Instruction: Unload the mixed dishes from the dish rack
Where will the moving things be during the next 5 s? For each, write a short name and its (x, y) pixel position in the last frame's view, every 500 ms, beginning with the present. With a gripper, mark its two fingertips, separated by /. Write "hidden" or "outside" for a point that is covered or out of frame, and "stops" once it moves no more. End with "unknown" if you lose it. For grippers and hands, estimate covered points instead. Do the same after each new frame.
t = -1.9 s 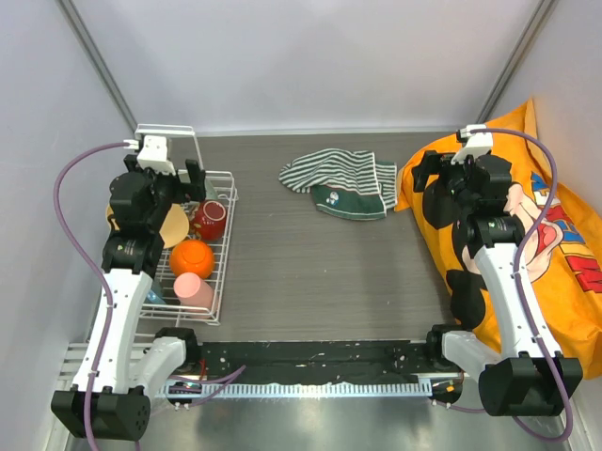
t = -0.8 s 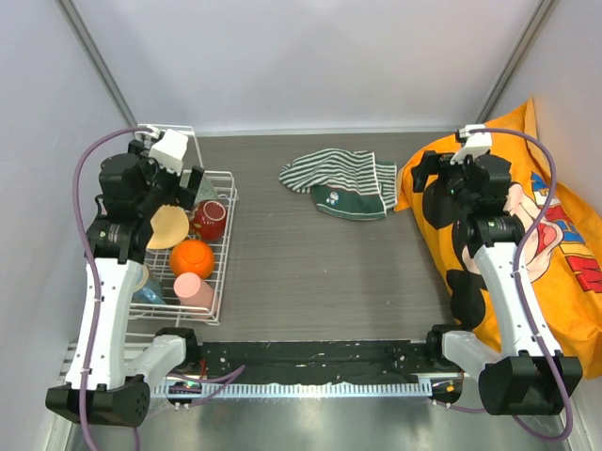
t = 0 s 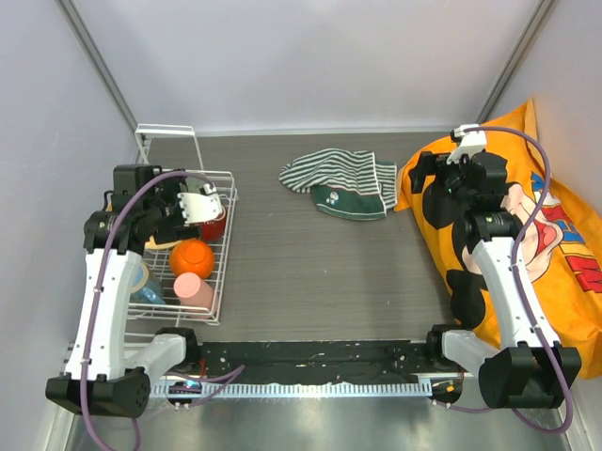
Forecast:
yellow round plate: (149, 224) (149, 224) (149, 224) (151, 224) (155, 225) (157, 223) (162, 213) (199, 190) (249, 179) (268, 179) (274, 187)
robot's left gripper: (165, 185)/(176, 223) (158, 179)/(164, 215) (150, 176)/(154, 204) (151, 184)/(152, 194) (147, 185)/(147, 187) (146, 185)/(146, 187) (141, 173)/(142, 175) (163, 166)/(164, 167) (211, 171)/(213, 172) (228, 172)/(229, 173) (236, 181)/(237, 182)
robot's right gripper: (412, 171)/(447, 168) (411, 172)/(446, 169) (411, 173)/(445, 170) (410, 173)/(444, 170) (410, 174)/(444, 170) (409, 175)/(443, 172) (409, 175)/(443, 172) (385, 177)/(414, 169) (332, 190)/(352, 172) (314, 193)/(330, 177) (304, 187)/(315, 176)

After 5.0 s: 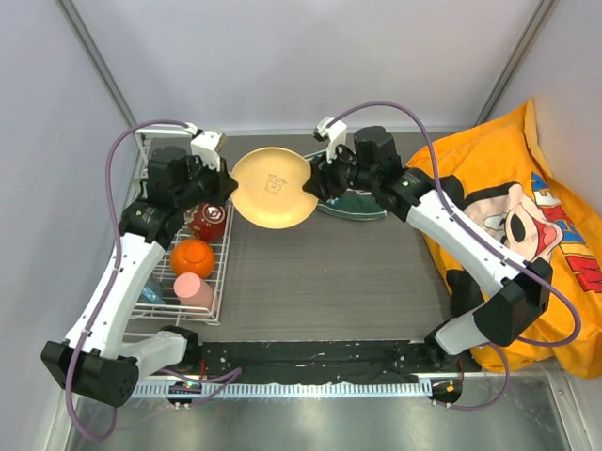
yellow round plate: (275, 188) (280, 190) (326, 208) (359, 236) (366, 256) (369, 265) stops
robot's left gripper: (236, 182)/(237, 183) (230, 183)/(245, 189) (215, 174)/(248, 189) (216, 178)/(248, 194) (218, 181)/(249, 197) (219, 183)/(250, 199) (220, 184)/(250, 200) (218, 185)/(249, 202) (203, 175)/(233, 197) (185, 141)/(209, 173) (175, 155)/(187, 189)
robot's right gripper: (304, 187)/(313, 178) (312, 182)/(313, 180) (360, 195)/(362, 194) (388, 236)/(389, 235) (393, 254)/(394, 253) (394, 264)/(395, 263) (396, 263)/(399, 260) (396, 261)/(404, 255) (404, 242)/(421, 229) (397, 228)/(419, 214) (378, 235)/(399, 219)

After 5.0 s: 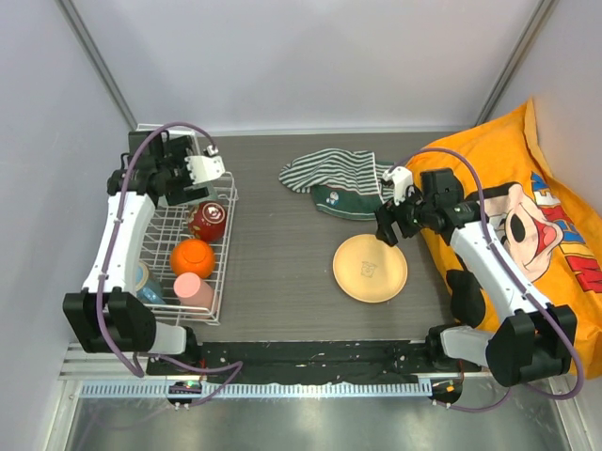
pale green divided tray: (176, 191) (176, 191) (176, 191) (176, 191) (177, 191) (181, 181) (188, 172) (216, 171) (259, 183) (283, 199) (290, 208)
robot's left gripper: (175, 155)/(187, 189) (182, 160)/(188, 192) (184, 164)/(186, 183) (183, 176)/(183, 179) (183, 175)/(183, 179) (181, 163)/(182, 166) (184, 152)/(185, 156) (204, 155)/(206, 157) (249, 169)/(251, 171) (269, 184)/(272, 186) (277, 193)/(279, 194)
robot's right gripper: (378, 235)/(399, 219) (377, 238)/(398, 223) (378, 241)/(399, 225) (378, 242)/(399, 226) (378, 243)/(399, 228) (378, 244)/(399, 228) (378, 244)/(399, 228) (365, 216)/(386, 199) (334, 203)/(351, 184) (319, 207)/(332, 188) (305, 210)/(315, 196)

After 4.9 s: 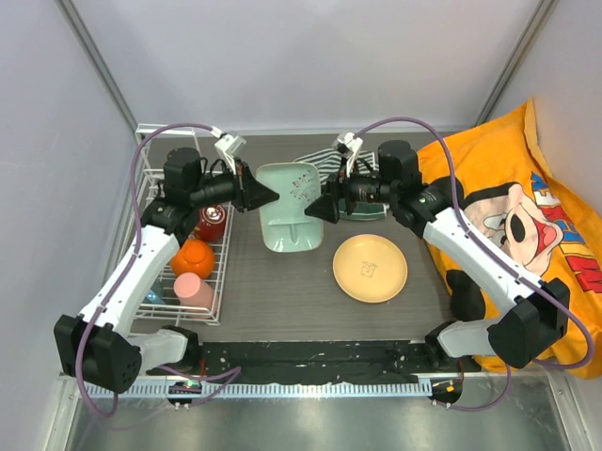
pale green divided tray: (290, 208) (292, 210) (311, 216) (354, 217) (369, 246) (373, 260) stops
robot's left gripper: (277, 192)/(279, 194) (279, 195)/(280, 196) (267, 180)/(282, 199) (260, 187)/(278, 208) (259, 197)/(276, 219) stops
robot's right gripper: (306, 210)/(316, 194) (304, 206)/(307, 201) (317, 209)/(320, 206) (363, 213)/(366, 212) (379, 242)/(381, 241) (379, 253)/(381, 252) (378, 254)/(380, 253) (378, 252)/(379, 252) (377, 252)/(379, 252) (375, 253)/(380, 253) (379, 250)/(387, 247)

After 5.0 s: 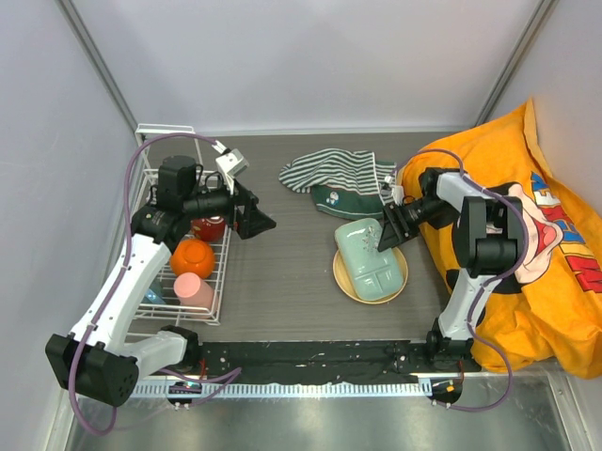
robot's left gripper: (259, 200)/(276, 222) (248, 194)/(270, 213) (209, 175)/(240, 192) (176, 187)/(209, 202) (162, 204)/(196, 215) (171, 234)/(200, 256) (178, 252)/(202, 278) (183, 265)/(205, 291) (183, 272)/(203, 296) (185, 272)/(200, 290) (180, 257)/(196, 276)
robot's right gripper: (379, 250)/(387, 247) (386, 235)/(399, 229) (394, 203)/(421, 191) (371, 220)/(398, 208) (369, 223)/(395, 210) (368, 224)/(395, 211) stops

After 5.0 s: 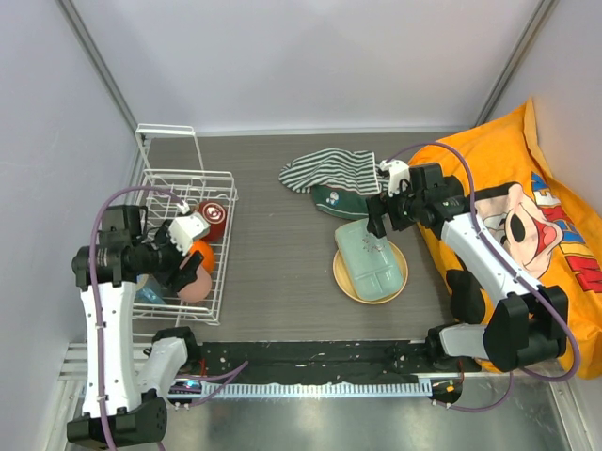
pink cup: (192, 282) (202, 246) (244, 232) (247, 205) (249, 181) (254, 182) (257, 181) (256, 181) (260, 182) (284, 188) (310, 201)
robot's left gripper: (180, 257)/(196, 276) (186, 226)/(202, 248) (221, 215)/(231, 230) (219, 180)/(227, 190) (221, 171)/(227, 179) (225, 172)/(231, 180) (229, 170)/(234, 178) (230, 169)/(234, 177) (228, 169)/(238, 180) (213, 169)/(235, 186) (195, 191)/(224, 207)
robot's right gripper: (369, 228)/(395, 215) (364, 231)/(389, 217) (341, 204)/(358, 189) (311, 204)/(318, 184) (292, 193)/(300, 174) (280, 180)/(287, 162) (273, 183)/(278, 167) (271, 174)/(271, 174) (276, 179)/(276, 178) (317, 178)/(317, 177) (332, 200)/(333, 199)

